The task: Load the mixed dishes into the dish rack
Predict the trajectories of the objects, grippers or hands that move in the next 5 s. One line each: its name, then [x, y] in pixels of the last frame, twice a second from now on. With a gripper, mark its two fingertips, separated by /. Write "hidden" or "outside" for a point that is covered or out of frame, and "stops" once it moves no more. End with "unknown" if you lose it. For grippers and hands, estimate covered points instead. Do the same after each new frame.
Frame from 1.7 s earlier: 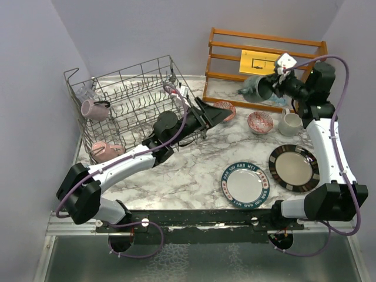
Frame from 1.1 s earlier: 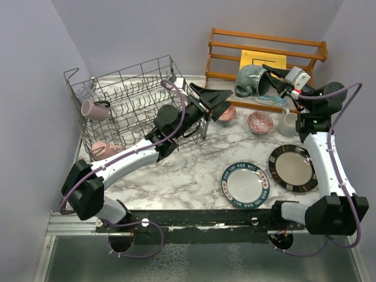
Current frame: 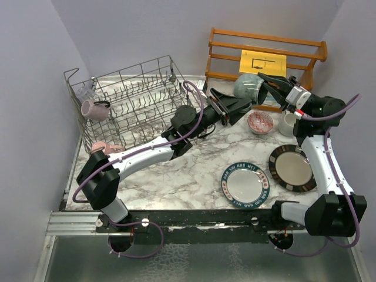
grey-green mug: [250, 89] [249, 90] [246, 90] [220, 88] [187, 87] [145, 86] hidden hidden hidden hidden hidden
robot's left gripper: [250, 105]/[250, 98] [252, 105]/[252, 103] [251, 105]/[251, 104] [231, 103]/[232, 101] [194, 100]/[195, 98] [155, 97]/[157, 95] [126, 107]/[127, 104] [116, 117]/[117, 115] [115, 127]/[116, 125] [111, 132]/[111, 129] [109, 134]/[111, 126]
robot's right gripper: [256, 76]/[257, 74] [256, 78]/[257, 76] [252, 88]/[261, 72] [248, 100]/[260, 73] [243, 132]/[248, 107] [239, 141]/[240, 126] stops

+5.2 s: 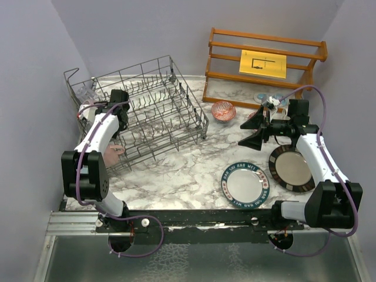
robot's left gripper: [108, 134]/[111, 122] [107, 132]/[110, 116] [115, 120]/[125, 105] [176, 111]/[188, 113] [199, 131]/[206, 142] [199, 132]/[207, 144] [198, 131]/[207, 144] [195, 130]/[205, 142] [191, 129]/[201, 141] stops
robot's right gripper: [239, 142]/[241, 127] [239, 143]/[240, 127] [239, 146]/[240, 129] [248, 144]/[250, 125] [258, 137]/[266, 122] [258, 136]/[266, 122] [259, 134]/[269, 121] [279, 114]/[298, 115] [291, 115]/[305, 122] [294, 123]/[303, 128] [298, 126]/[301, 128]

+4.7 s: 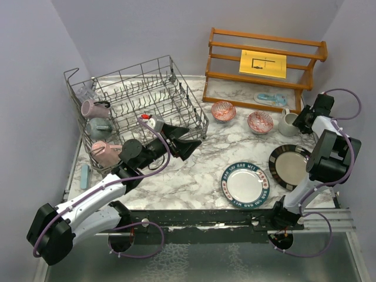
white mug: [290, 123] [289, 121] [289, 119] [279, 116] [271, 119] [263, 126] [256, 131] [254, 136] [253, 137] [250, 134] [249, 127]
robot's left gripper: [190, 129]/[201, 140] [190, 129]/[201, 140] [192, 129]/[203, 139] [200, 123]/[210, 131] [209, 121]/[215, 124] [205, 119]/[213, 118] [199, 123]/[208, 115] [201, 125]/[209, 117] [203, 125]/[211, 118] [209, 128]/[217, 122] [218, 131]/[224, 126]
robot's right gripper: [295, 125]/[301, 129] [299, 128]/[301, 130] [298, 122]/[300, 123] [288, 114]/[290, 114] [277, 113]/[278, 113] [268, 117]/[269, 116] [260, 121]/[261, 119] [257, 125]/[259, 123] [255, 126]/[256, 124] [251, 121]/[252, 119] [253, 110]/[254, 108]

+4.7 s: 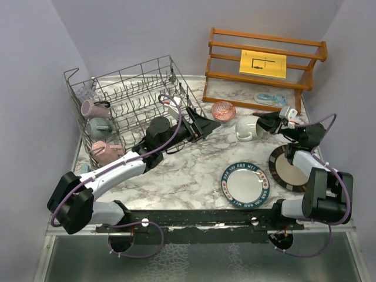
white mug: [249, 129] [249, 127] [249, 124] [249, 123] [249, 123] [246, 122] [244, 123] [246, 124] [248, 125] [236, 119] [215, 108]
robot's left gripper: [213, 130]/[220, 124] [224, 136]/[230, 132] [234, 135]/[240, 130] [250, 136]/[252, 127] [252, 133]/[252, 131] [251, 136]/[251, 134] [248, 138]/[249, 136] [250, 138]/[251, 136] [250, 139]/[251, 136] [244, 136]/[245, 135] [217, 123]/[219, 122]
robot's right gripper: [252, 116]/[253, 113] [253, 110]/[254, 107] [253, 110]/[254, 107] [252, 112]/[253, 110] [253, 114]/[254, 111] [253, 115]/[256, 110] [250, 118]/[256, 109] [252, 113]/[254, 111] [253, 115]/[254, 113] [249, 123]/[256, 110] [254, 121]/[261, 95]

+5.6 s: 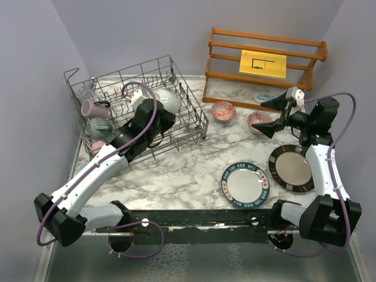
white mug: [166, 103] hidden hidden hidden hidden hidden hidden hidden hidden hidden [130, 139]
robot's left gripper: [171, 117]/[173, 115] [153, 123]/[155, 120] [139, 133]/[140, 130] [141, 137]/[142, 135] [141, 144]/[142, 142] [142, 146]/[143, 144] [141, 149]/[145, 142] [142, 144]/[147, 136] [141, 137]/[148, 129] [141, 126]/[153, 120] [119, 96]/[134, 91]
robot's right gripper: [253, 124]/[261, 104] [252, 124]/[260, 105] [252, 125]/[259, 107] [251, 126]/[258, 108] [251, 127]/[258, 108] [251, 127]/[258, 109] [251, 127]/[257, 109] [251, 128]/[257, 109] [251, 128]/[257, 109] [251, 126]/[256, 108] [192, 118]/[191, 98]

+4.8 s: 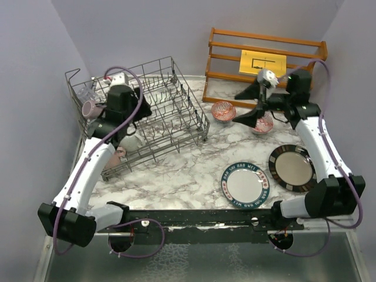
robot's left gripper: [134, 111]/[149, 106] [111, 98]/[128, 94] [104, 107]/[122, 103] [103, 110]/[121, 107] stops
robot's right gripper: [232, 119]/[234, 98] [156, 134]/[155, 121] [137, 137]/[142, 129] [137, 141]/[142, 134] [137, 143]/[141, 136] [138, 143]/[140, 139] [141, 145]/[142, 142] [142, 145]/[142, 142] [144, 145]/[144, 142] stops

